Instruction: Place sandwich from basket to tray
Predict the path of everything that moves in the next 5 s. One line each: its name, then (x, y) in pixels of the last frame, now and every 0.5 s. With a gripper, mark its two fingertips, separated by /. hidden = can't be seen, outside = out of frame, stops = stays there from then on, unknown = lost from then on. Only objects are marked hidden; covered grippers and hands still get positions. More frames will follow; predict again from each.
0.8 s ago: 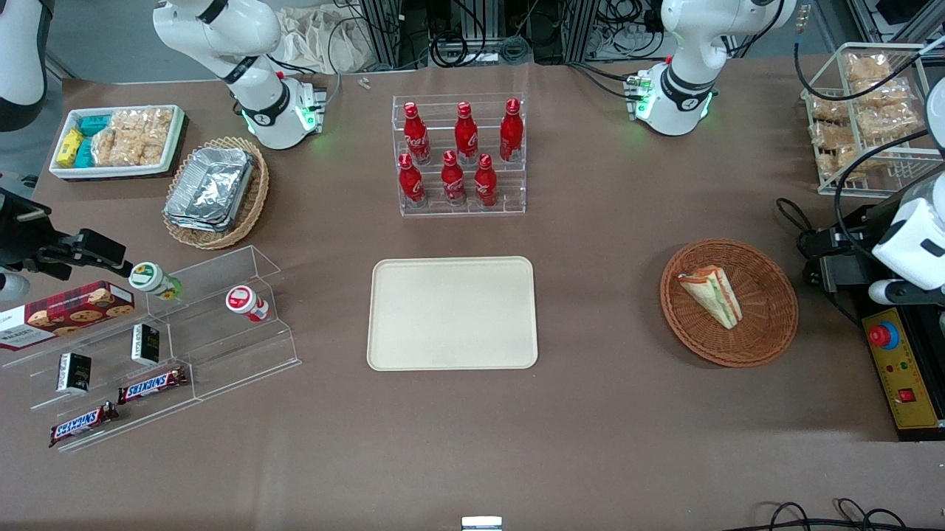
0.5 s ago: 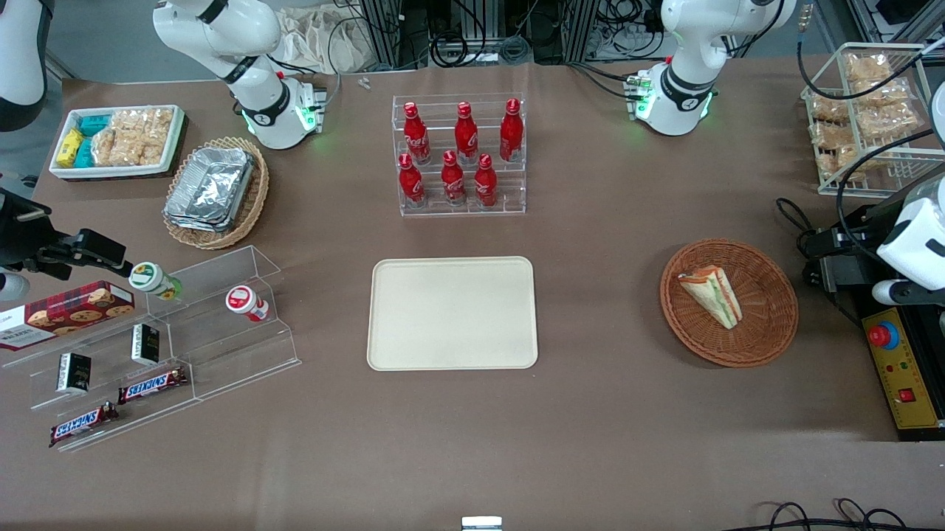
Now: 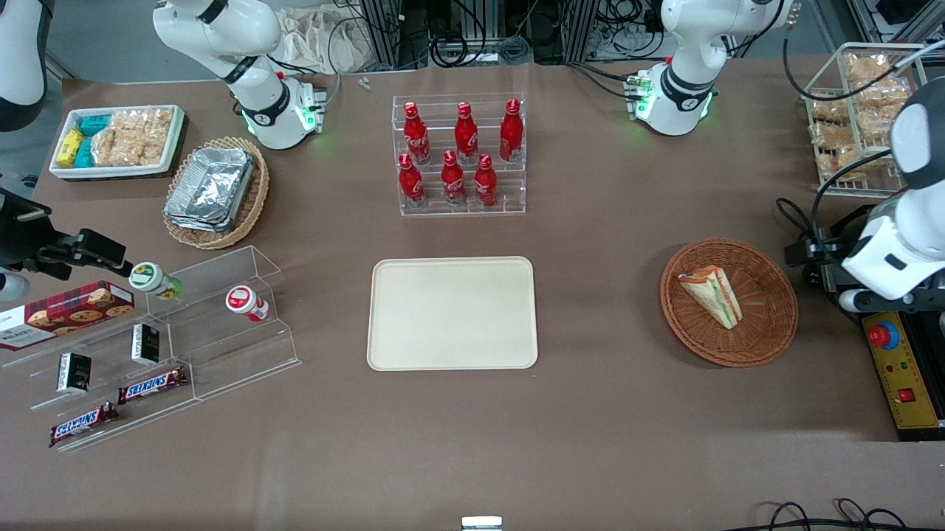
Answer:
wrapped triangular sandwich: (713, 295) (713, 295) (713, 295) (713, 295) (713, 295) (736, 279) (688, 272) (627, 266) hidden (511, 311) (511, 311)
gripper: (790, 263)/(848, 259) (740, 272)/(782, 257) (714, 287)/(749, 267) (704, 300)/(735, 280) (709, 296)/(721, 288) (732, 281)/(740, 275) (723, 274)/(730, 270) (622, 259)/(630, 257) (542, 266)/(550, 266) (511, 293)/(518, 294) (507, 303)/(521, 305)

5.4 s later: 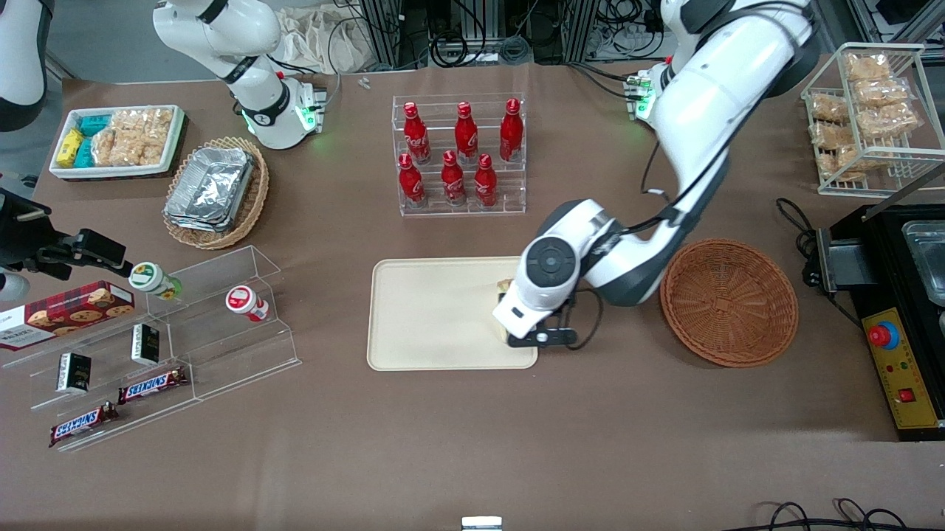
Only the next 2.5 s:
gripper: (516, 311)/(555, 309) (610, 296)/(659, 293) (726, 266)/(783, 258) (744, 264)/(800, 254) (765, 264)/(820, 253) (771, 266)/(826, 254)

